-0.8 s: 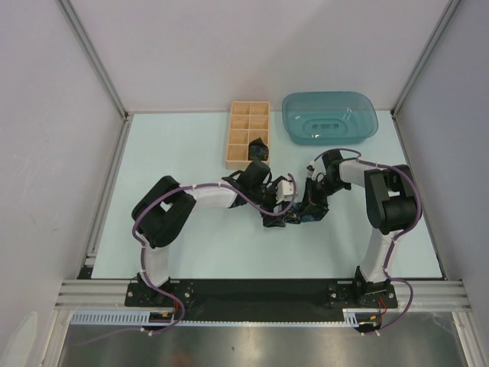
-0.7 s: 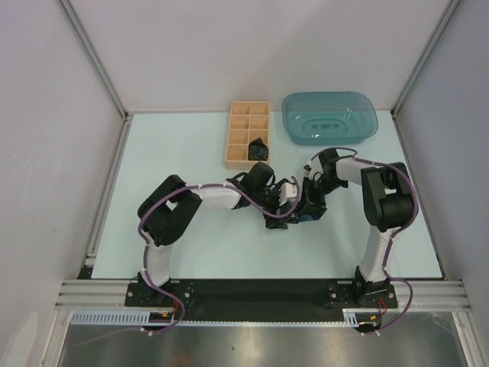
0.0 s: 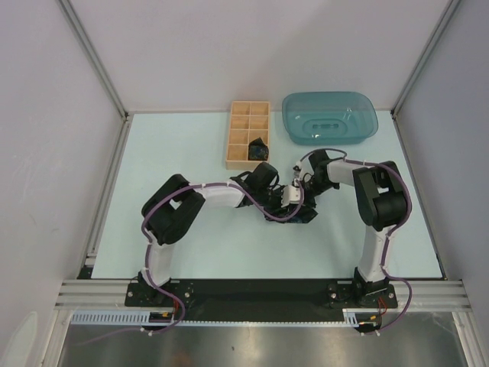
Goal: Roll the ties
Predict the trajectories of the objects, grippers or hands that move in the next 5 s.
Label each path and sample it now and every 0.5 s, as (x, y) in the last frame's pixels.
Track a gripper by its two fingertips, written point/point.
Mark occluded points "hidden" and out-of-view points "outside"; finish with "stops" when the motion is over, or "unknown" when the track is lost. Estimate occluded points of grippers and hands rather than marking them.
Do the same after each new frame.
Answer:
robot's left gripper: (286, 210)/(286, 221) (284, 211)/(284, 221) (283, 211)/(283, 222) (278, 204)/(280, 224) (279, 200)/(282, 221) (289, 206)/(291, 222) (284, 208)/(286, 226) (283, 211)/(285, 221) (282, 211)/(283, 220) (282, 211)/(283, 221) (283, 204)/(285, 223)
robot's right gripper: (285, 215)/(287, 216) (286, 207)/(291, 210) (283, 209)/(284, 210) (289, 209)/(289, 209) (297, 213)/(297, 213) (297, 213)/(297, 213) (289, 213)/(289, 213) (288, 212)/(289, 212) (286, 206)/(292, 209) (288, 209)/(288, 209) (294, 210)/(294, 210)

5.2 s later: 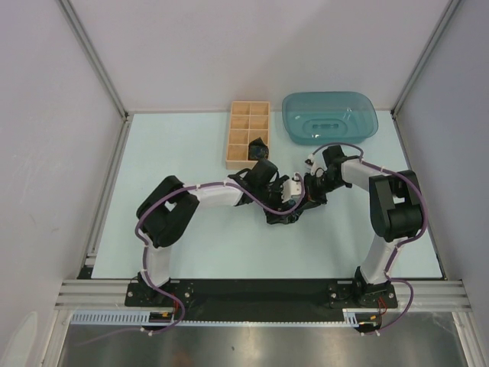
blue patterned tie: (290, 213) (289, 213) (289, 213) (289, 213) (290, 212) (290, 182) (277, 139) (254, 143) (241, 154) stops
robot's left gripper: (285, 201)/(287, 222) (289, 208)/(290, 218) (289, 209)/(290, 217) (289, 209)/(289, 217) (288, 208)/(289, 219) (272, 183)/(277, 204) (230, 149)/(244, 162) (219, 145)/(232, 150) (198, 152)/(213, 156) (192, 157)/(208, 160) (186, 157)/(203, 158)
robot's right gripper: (296, 210)/(296, 210) (297, 210)/(297, 210) (297, 204)/(311, 213) (287, 206)/(298, 215) (290, 210)/(291, 211) (291, 191)/(293, 191) (283, 134)/(286, 133) (247, 137)/(249, 134) (244, 154)/(245, 150) (243, 152)/(243, 148) (242, 156)/(242, 152)

